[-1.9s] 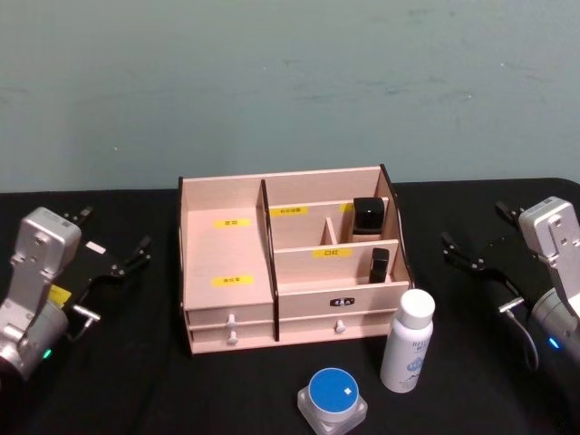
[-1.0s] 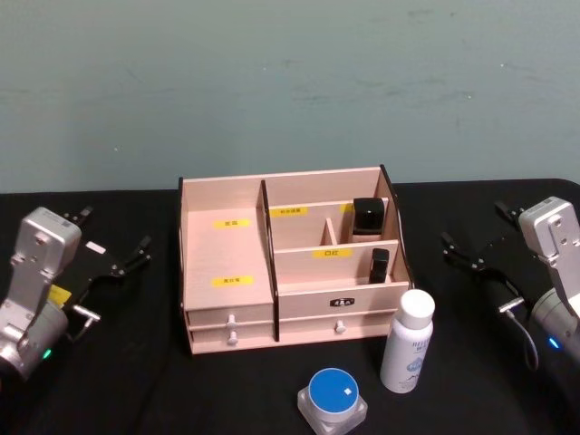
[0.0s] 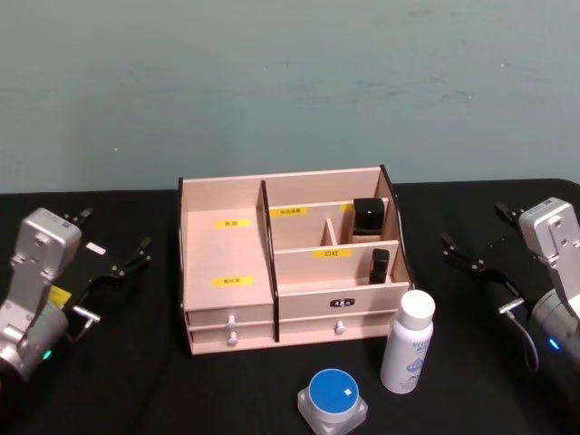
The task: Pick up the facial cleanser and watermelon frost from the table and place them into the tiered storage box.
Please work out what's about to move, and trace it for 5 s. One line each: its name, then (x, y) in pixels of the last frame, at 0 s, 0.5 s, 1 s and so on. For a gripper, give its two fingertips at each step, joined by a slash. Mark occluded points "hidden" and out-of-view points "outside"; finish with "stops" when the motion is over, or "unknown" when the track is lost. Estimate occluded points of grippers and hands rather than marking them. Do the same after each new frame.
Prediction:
robot's right gripper: (451, 235)/(502, 206) (444, 225)/(496, 194) (406, 196)/(458, 157) (385, 222)/(438, 181) (405, 277)/(462, 238) (414, 310)/(471, 277) (400, 322)/(453, 291) (392, 330)/(443, 300) (385, 330)/(433, 302) (382, 327)/(430, 301) (388, 322)/(422, 304)

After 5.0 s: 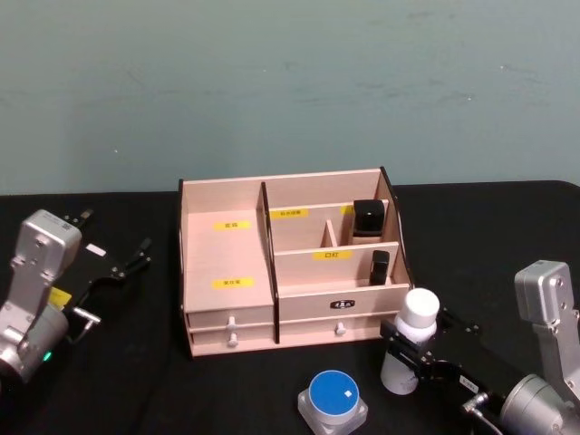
white bottle: (410, 342) (400, 324) (366, 279) (332, 234) (304, 197) (305, 197) (301, 202) (300, 212) (298, 221) stops
robot's right gripper: (388, 322)/(422, 304) (380, 306)/(410, 289) (336, 221)/(367, 200) (306, 182)/(335, 161) (281, 182)/(308, 161) (283, 182)/(309, 161) (278, 186)/(304, 166) (279, 197)/(305, 177) (275, 203)/(308, 179) (278, 181)/(322, 148) (306, 173)/(356, 136)

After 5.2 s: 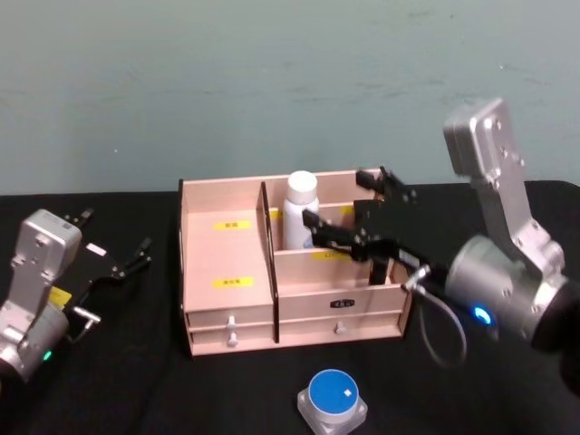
robot's right gripper: (311, 213)/(363, 176) (317, 308)/(367, 269) (344, 379)/(388, 330) (362, 385)/(400, 335) (352, 389)/(387, 340) (337, 395)/(370, 341) (324, 407)/(355, 351) (320, 409)/(350, 354) (316, 408)/(346, 355) (308, 407)/(338, 354) (303, 409)/(332, 356)

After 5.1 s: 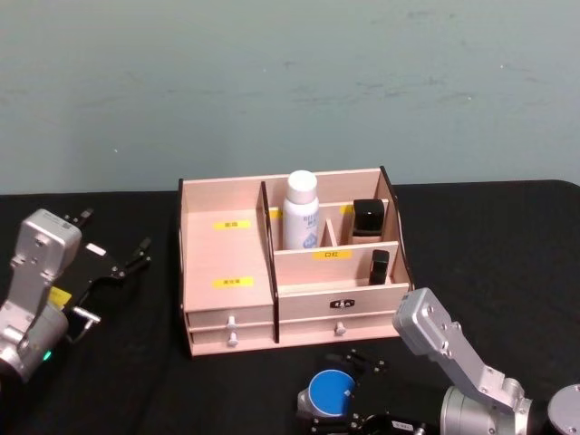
clear jar with blue lid: (333, 404) (333, 404) (333, 404) (332, 403) (324, 386) (298, 346) (257, 298) (245, 272) (235, 267) stops
robot's right gripper: (303, 410)/(332, 357) (303, 410)/(332, 357) (306, 402)/(327, 364) (306, 402)/(327, 364) (302, 389)/(323, 352) (274, 337)/(296, 297) (230, 299)/(252, 257) (220, 271)/(242, 231) (209, 267)/(230, 228) stops

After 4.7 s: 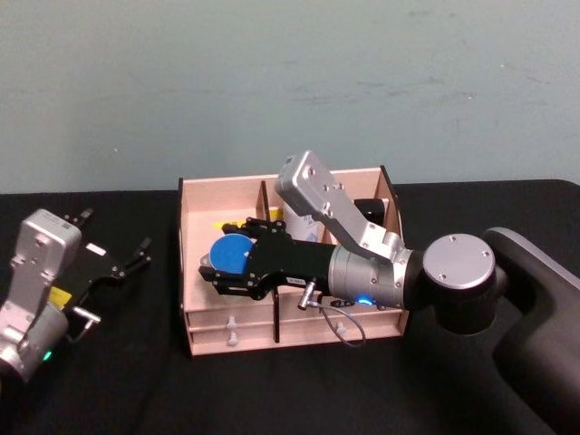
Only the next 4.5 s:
robot's right gripper: (207, 266)/(227, 228) (206, 269)/(226, 232) (205, 271)/(227, 231) (203, 277)/(232, 226) (206, 245)/(238, 191) (278, 220)/(322, 172) (362, 192)/(419, 154) (401, 224)/(459, 196) (417, 231)/(473, 209) (417, 232)/(474, 210)

